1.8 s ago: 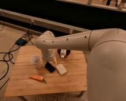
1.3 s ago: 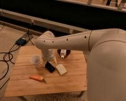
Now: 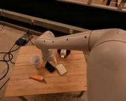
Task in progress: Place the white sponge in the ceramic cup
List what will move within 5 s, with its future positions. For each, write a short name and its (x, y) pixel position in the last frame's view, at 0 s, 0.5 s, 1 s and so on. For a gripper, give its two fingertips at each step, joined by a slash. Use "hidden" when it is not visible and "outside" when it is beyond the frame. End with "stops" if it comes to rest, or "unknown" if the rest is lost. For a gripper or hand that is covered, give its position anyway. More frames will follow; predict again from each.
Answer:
small white bottle: (63, 52) (63, 52) (63, 52) (63, 52) (63, 52) (64, 51) (64, 50) stops
robot's right gripper: (44, 66)/(57, 65) (44, 66)/(57, 65) (47, 68)/(59, 66) (55, 71)/(66, 67) (57, 74)/(67, 70) (60, 72)/(69, 68) (58, 70)/(67, 66) (57, 69)/(66, 65) (56, 70)/(65, 66) (56, 71)/(64, 67) (57, 71)/(64, 67)

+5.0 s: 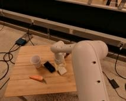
white sponge: (61, 69) (61, 69) (59, 63) (56, 57) (50, 51) (43, 49) (39, 50) (35, 53) (35, 55) (35, 57) (34, 58)
robot's right gripper: (57, 71)/(64, 67) (60, 68)/(61, 68) (59, 61)/(60, 60) (54, 55)/(55, 55) (49, 49)/(50, 49) (42, 47)/(43, 46) (35, 48)/(36, 47) (33, 51)/(34, 50) (33, 52)/(34, 52) (33, 55)/(34, 54) (30, 57)/(35, 54)

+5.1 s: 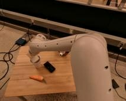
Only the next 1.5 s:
robot's right gripper: (30, 58)/(35, 54) (29, 58)/(37, 52) (29, 59)/(37, 53) (30, 58)/(38, 52)

